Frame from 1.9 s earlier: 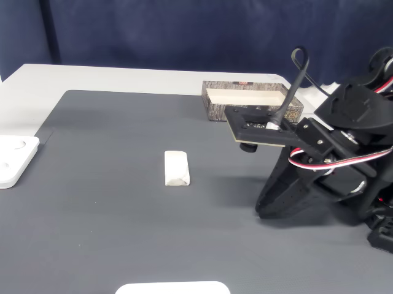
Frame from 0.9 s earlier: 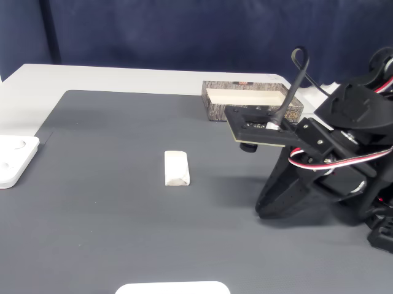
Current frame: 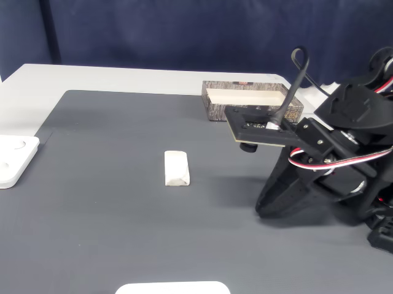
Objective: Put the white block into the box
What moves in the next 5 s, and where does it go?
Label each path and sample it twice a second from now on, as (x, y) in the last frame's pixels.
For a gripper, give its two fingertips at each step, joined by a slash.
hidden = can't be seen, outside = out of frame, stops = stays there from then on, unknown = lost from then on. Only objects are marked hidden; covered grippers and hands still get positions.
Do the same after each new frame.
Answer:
gripper: (263, 219)/(262, 216) (263, 218)/(263, 217) (227, 148)/(227, 148) (198, 124)/(198, 124) (177, 141)/(177, 141) (162, 142)/(162, 142) (160, 141)/(160, 141) (172, 139)/(172, 139) (172, 137)/(172, 137) (165, 126)/(165, 126) (159, 120)/(160, 120)

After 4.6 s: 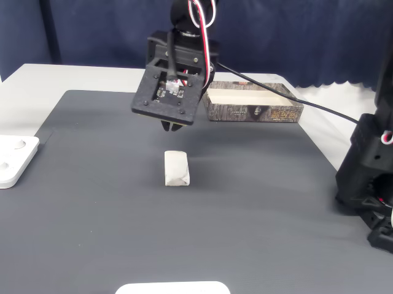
gripper: (164, 125)/(164, 125) (158, 119)/(159, 119) (158, 122)/(174, 132) (149, 132)/(181, 153) (150, 142)/(183, 162) (152, 148)/(185, 166) (153, 152)/(184, 171) (148, 162)/(178, 180) (153, 167)/(183, 184) (154, 165)/(183, 182) (155, 164)/(179, 178)

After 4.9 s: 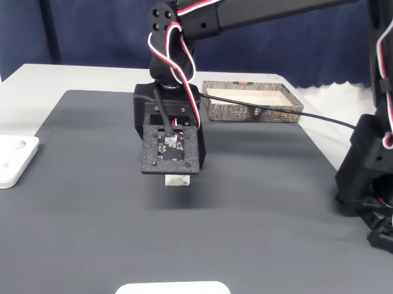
white block: (177, 168) (177, 168) (176, 168) (175, 168) (190, 136) (209, 106) (247, 85) (270, 77) (261, 81) (255, 85) (250, 92)
gripper: (155, 164)/(182, 180) (159, 165)/(173, 174) (159, 165)/(171, 171) (159, 165)/(171, 171) (163, 133)/(176, 140) (194, 97)/(207, 104) (237, 79)/(247, 85) (262, 68)/(268, 74) (254, 74)/(261, 80) (247, 77)/(255, 82) (241, 85)/(249, 90)

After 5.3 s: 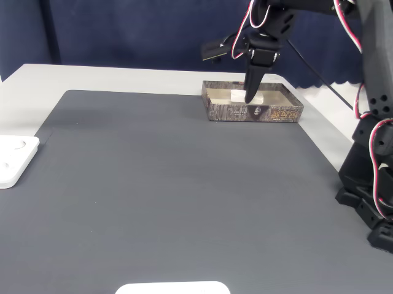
gripper: (239, 89)/(246, 93) (239, 90)/(245, 95) (238, 90)/(249, 99) (237, 86)/(250, 99) (241, 54)/(257, 67) (230, 75)/(230, 76) (202, 126)/(202, 126) (229, 165)/(229, 165) (234, 169)/(234, 169) (231, 181)/(231, 180) (254, 199)/(254, 199)

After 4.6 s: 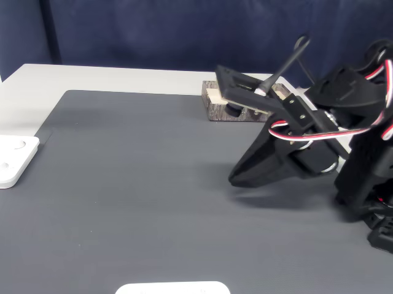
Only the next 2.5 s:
gripper: (233, 185)/(233, 184) (257, 203)/(257, 203) (258, 206)/(258, 205) (264, 220)/(264, 219) stops

